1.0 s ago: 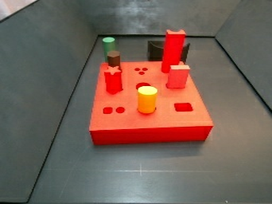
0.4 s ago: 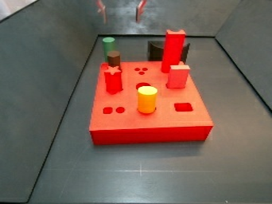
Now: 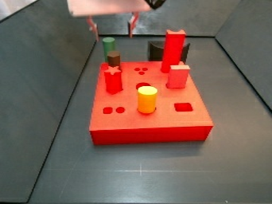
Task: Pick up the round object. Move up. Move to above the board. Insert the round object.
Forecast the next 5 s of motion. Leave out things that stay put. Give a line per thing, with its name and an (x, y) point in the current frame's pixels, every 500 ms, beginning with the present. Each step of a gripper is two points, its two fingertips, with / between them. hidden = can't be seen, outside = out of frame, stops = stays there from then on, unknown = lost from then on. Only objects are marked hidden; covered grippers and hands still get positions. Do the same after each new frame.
green cylinder peg: (110, 55) (110, 55) (115, 55) (116, 49) (116, 43) (116, 36) (111, 18) (105, 0) hidden hidden hidden
gripper: (129, 38)/(101, 41) (129, 50)/(102, 53) (123, 54)/(111, 55) (125, 52)/(113, 54) (125, 51)/(113, 52) (125, 35)/(112, 36) (119, 16)/(105, 18) outside outside outside outside

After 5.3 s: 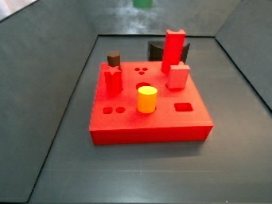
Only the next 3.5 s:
green cylinder peg: (142, 0) (160, 22) (159, 48) (153, 57) (147, 66) (146, 66) (144, 69) (145, 85)
gripper: outside (173, 16)/(152, 14) (169, 49)/(151, 47) (164, 64)/(147, 62) (158, 67)/(140, 65) (157, 68)/(139, 66) (154, 69)/(137, 67) (154, 84)/(138, 82)

